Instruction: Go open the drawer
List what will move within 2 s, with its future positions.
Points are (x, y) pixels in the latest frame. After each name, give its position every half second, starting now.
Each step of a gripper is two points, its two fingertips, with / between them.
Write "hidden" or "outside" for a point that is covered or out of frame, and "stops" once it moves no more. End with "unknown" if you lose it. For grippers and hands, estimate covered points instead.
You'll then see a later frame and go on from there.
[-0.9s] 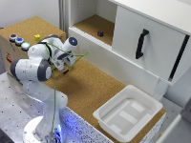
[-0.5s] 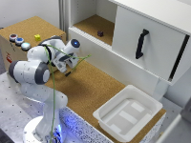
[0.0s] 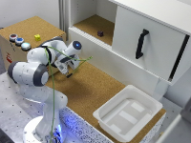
cardboard drawer: (53, 59) (54, 60) (55, 61) (56, 62) (57, 63)
gripper: (67, 62)/(65, 60) (68, 63)/(66, 61) (70, 64)/(68, 62) (71, 65)/(70, 63) (73, 66)/(71, 64)

